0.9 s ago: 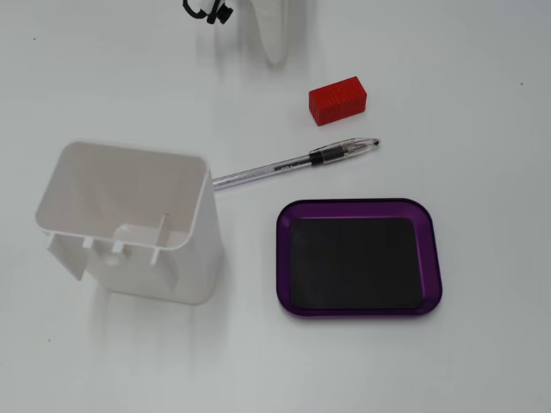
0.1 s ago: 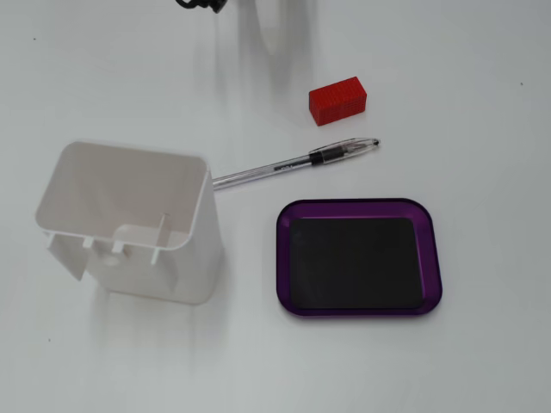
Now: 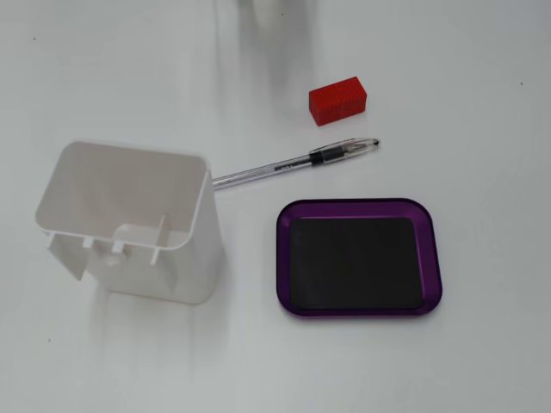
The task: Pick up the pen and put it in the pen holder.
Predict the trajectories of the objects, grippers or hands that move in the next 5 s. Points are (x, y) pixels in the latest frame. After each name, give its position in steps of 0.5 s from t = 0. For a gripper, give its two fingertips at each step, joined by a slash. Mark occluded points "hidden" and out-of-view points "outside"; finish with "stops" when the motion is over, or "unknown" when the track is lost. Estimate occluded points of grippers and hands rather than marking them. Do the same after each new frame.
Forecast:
clear pen with black grip: (285, 166) (285, 166) (285, 166) (285, 166) (285, 166) (284, 159) (283, 107) (245, 98) (181, 137) (152, 169) (154, 214)
white robot gripper: (266, 26)/(271, 17) (290, 118)/(287, 85) (298, 154)/(293, 115) (325, 174)/(316, 137) (324, 173)/(317, 144) (320, 165)/(316, 147) (321, 108)/(320, 97) (273, 101)/(284, 89) (188, 146)/(220, 132) (146, 181)/(185, 170) (138, 188)/(179, 181)

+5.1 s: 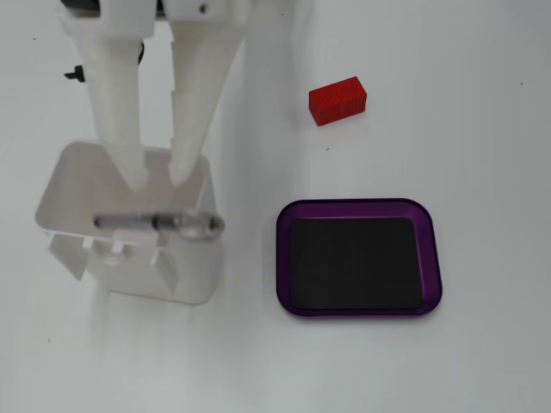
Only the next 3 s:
clear pen with black grip: (156, 224) (176, 233) stops
white robot gripper: (138, 188)/(178, 182) (137, 157)/(183, 145) (182, 127)/(214, 118) (227, 97)/(245, 90) (264, 76)/(272, 70) (269, 66)/(275, 62) (269, 67)/(275, 63)

